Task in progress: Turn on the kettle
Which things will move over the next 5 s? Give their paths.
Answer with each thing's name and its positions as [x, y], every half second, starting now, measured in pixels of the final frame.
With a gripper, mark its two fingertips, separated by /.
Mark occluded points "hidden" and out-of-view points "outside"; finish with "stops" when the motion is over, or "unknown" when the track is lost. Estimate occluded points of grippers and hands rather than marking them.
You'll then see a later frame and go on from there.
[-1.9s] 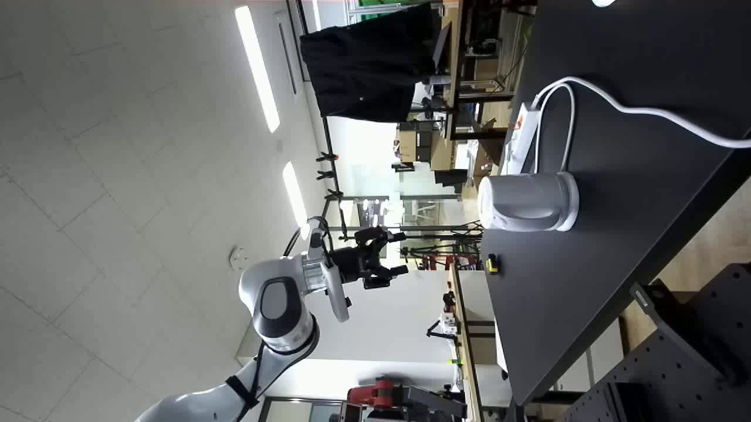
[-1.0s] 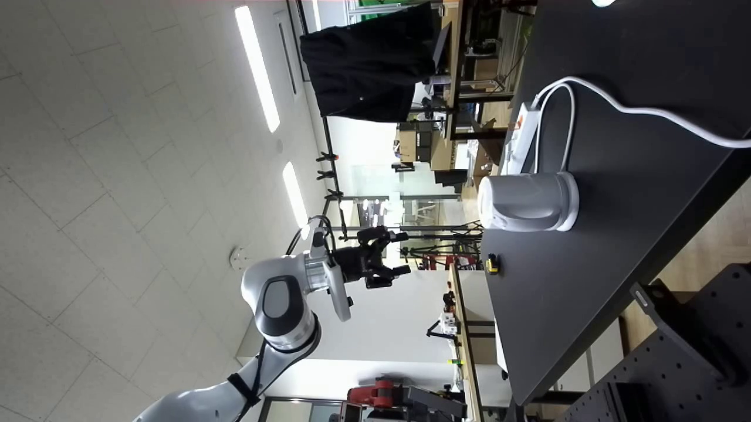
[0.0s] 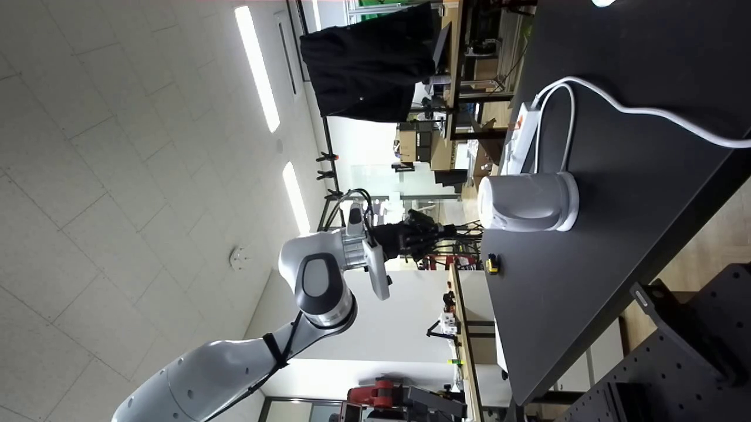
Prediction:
gripper: [454, 227]/[454, 230] [481, 227]/[481, 227] [491, 223]/[491, 223] [496, 222]/[496, 223] [499, 221]/[499, 221] [500, 219]/[500, 220] [501, 215]/[501, 215] stops

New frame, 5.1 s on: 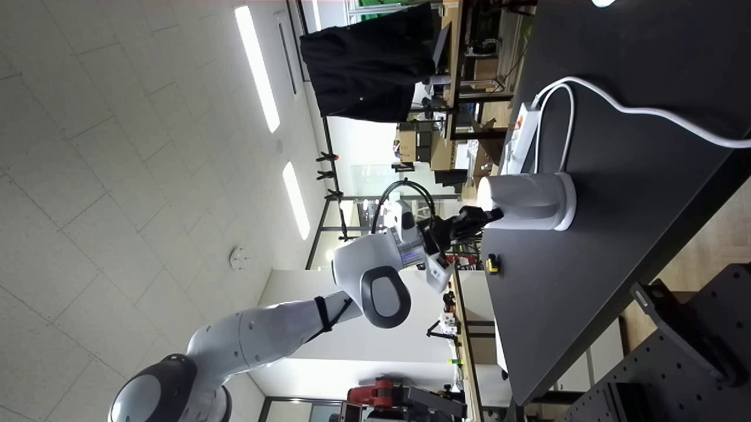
gripper: [501, 212]/[501, 212] [489, 214]/[489, 215] [482, 214]/[482, 215] [484, 216]/[484, 216] [485, 223]/[485, 224] [489, 222]/[489, 223] [495, 220]/[495, 221] [499, 218]/[498, 218] [498, 216]/[498, 216] stops

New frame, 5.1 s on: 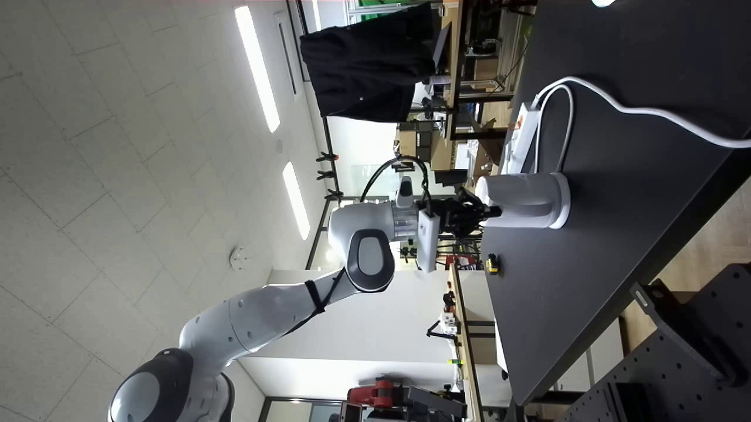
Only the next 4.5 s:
gripper: [500, 210]/[500, 210] [501, 207]/[501, 207] [502, 202]/[502, 203] [502, 201]/[502, 202] [501, 200]/[501, 201] [477, 182]/[477, 182] [419, 181]/[419, 181] [403, 190]/[408, 204] [394, 189]/[404, 218] [394, 189]/[404, 219]

